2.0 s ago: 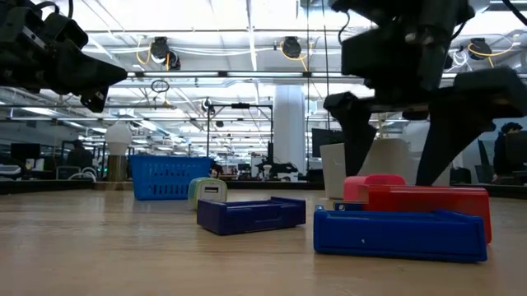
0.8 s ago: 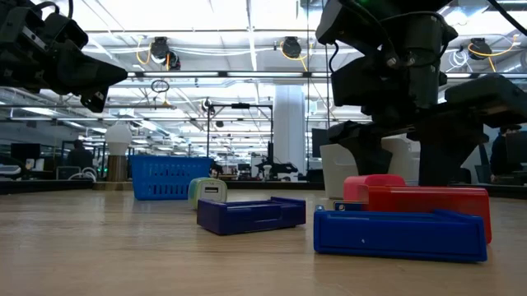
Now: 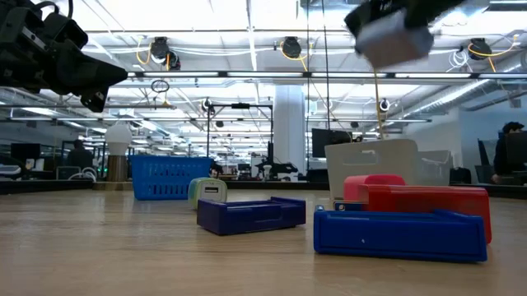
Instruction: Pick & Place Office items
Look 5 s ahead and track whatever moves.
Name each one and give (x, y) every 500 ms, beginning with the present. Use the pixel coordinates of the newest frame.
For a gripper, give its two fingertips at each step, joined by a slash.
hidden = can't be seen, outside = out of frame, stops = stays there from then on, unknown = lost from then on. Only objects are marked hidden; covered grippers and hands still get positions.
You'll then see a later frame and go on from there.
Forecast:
light grey block: (394, 40) hidden (431, 20) (433, 27) (428, 35) (414, 44) (397, 67) hidden hidden hidden hidden
robot's right gripper: (391, 42)/(354, 63) outside (435, 7)/(408, 25) (438, 33)/(413, 46) (438, 41)/(413, 52) (418, 40)/(404, 52) (376, 63)/(377, 64) (380, 136)/(382, 130) (381, 160)/(382, 151) (384, 177)/(386, 166) (388, 189)/(388, 177)

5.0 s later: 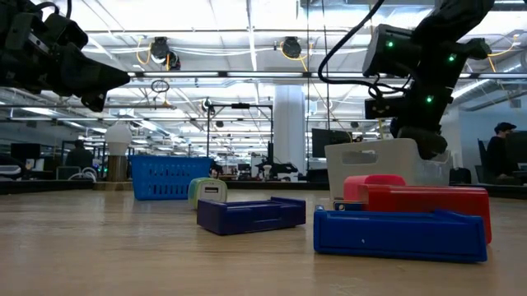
robot's left gripper: (128, 79)/(127, 77) (128, 79)/(127, 77) (128, 79)/(127, 77) (131, 84)/(130, 82) (134, 103)/(132, 102) (134, 115)/(133, 113) (134, 115)/(133, 113) (143, 95)/(143, 92) (200, 80)/(198, 78) (264, 76)/(239, 75) (303, 81)/(229, 97)
robot's right gripper: (388, 189)/(388, 177) (384, 176)/(385, 165) (362, 67)/(361, 70) (387, 72)/(387, 72) (395, 72)/(395, 72) (392, 93)/(392, 93) (392, 100)/(392, 100) (392, 99)/(392, 99) (393, 105)/(393, 105) (394, 114)/(394, 114) (394, 114)/(394, 114)

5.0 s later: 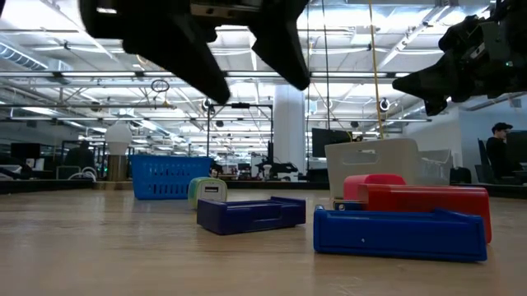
navy plastic staple box: (251, 215) (251, 215) (251, 215) (245, 216) (242, 217) (255, 76) hidden (161, 26) (138, 44) (142, 55) (145, 67)
robot's left gripper: (303, 81)/(229, 97) (321, 142)/(216, 146) (297, 195)/(193, 202) (292, 213)/(185, 216) (273, 214)/(192, 213) (287, 85)/(211, 71) outside (172, 34)/(138, 12) (154, 52)/(128, 33) (150, 74)/(129, 61) (157, 73)/(148, 59)

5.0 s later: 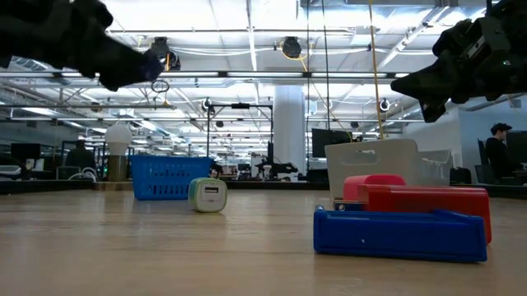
navy plastic staple box: (145, 67) (170, 91) (176, 156) hidden hidden hidden hidden hidden hidden hidden hidden
robot's left gripper: (157, 73)/(148, 59) (171, 100)/(173, 89) (180, 154)/(178, 156) (182, 172)/(175, 179) (184, 171)/(173, 180) (183, 97)/(175, 93) (138, 33)/(138, 32) (126, 67)/(126, 67) (129, 94)/(129, 94) (129, 110)/(128, 109) (130, 126)/(130, 125)

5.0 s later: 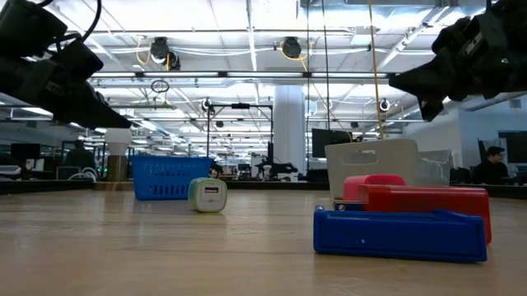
pink rounded block: (375, 189) (375, 189) (375, 189) (375, 189) (375, 189) (369, 184) (365, 185) (361, 119) (368, 1) (404, 22) (417, 40)
robot's right gripper: (391, 110)/(391, 110) (383, 91)/(383, 91) (347, 65)/(335, 76) (359, 121)/(335, 130) (361, 187)/(337, 179) (356, 214)/(334, 199) (354, 213)/(336, 199) (347, 171)/(335, 168) outside (403, 21)/(394, 35) (417, 40)/(408, 52)

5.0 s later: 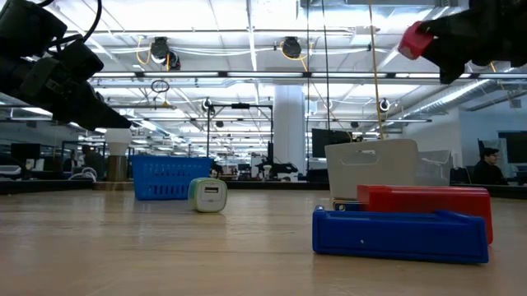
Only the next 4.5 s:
white plastic basket: (388, 170) (388, 170) (388, 170) (389, 170) (390, 169) (395, 169) (400, 169) stops
robot's right gripper: (417, 40)/(408, 52) (415, 48)/(407, 60) (392, 98)/(394, 100) (392, 159)/(397, 158) (396, 180)/(400, 177) (394, 182)/(397, 179) (388, 182)/(392, 180) (375, 160)/(380, 162) (378, 79)/(377, 89) (402, 32)/(402, 33)

